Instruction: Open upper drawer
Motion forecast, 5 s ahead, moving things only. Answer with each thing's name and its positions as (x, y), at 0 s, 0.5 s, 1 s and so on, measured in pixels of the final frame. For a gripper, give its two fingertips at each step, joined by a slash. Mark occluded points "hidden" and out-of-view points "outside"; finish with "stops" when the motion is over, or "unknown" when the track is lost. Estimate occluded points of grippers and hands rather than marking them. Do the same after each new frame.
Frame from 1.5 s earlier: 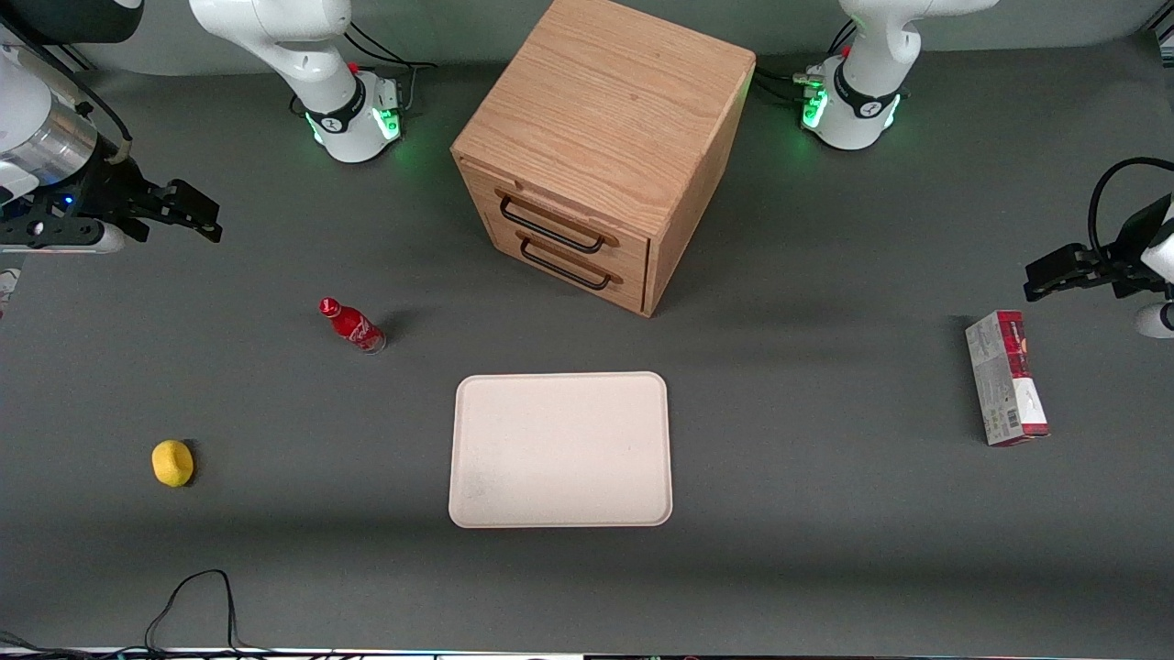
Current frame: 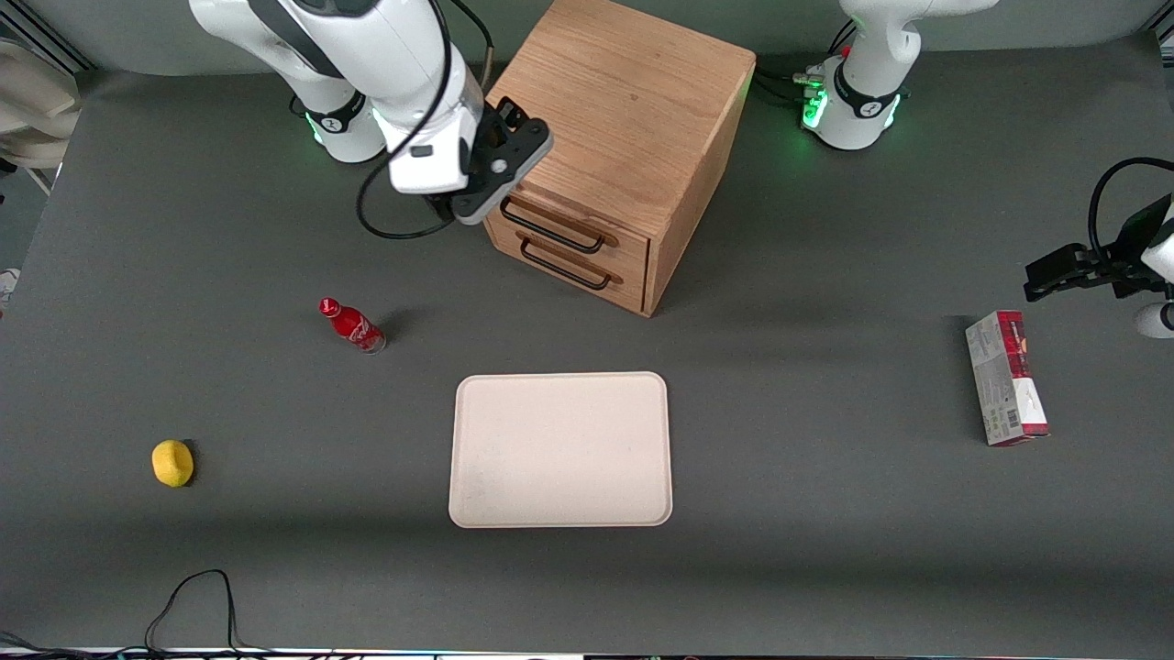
upper wooden drawer with black handle: (591, 150) (591, 150) (591, 150) (591, 150) (591, 150) (578, 174) (547, 230) (524, 273) (516, 290) stops
gripper: (474, 214)/(523, 165) (497, 256)/(524, 200) (521, 264)/(545, 209) (528, 270)/(552, 218) (524, 282)/(548, 232) (506, 313)/(531, 262) (465, 369)/(493, 317) (428, 408)/(462, 358) (405, 428)/(443, 376) (259, 391)/(314, 349) (172, 284)/(238, 268)

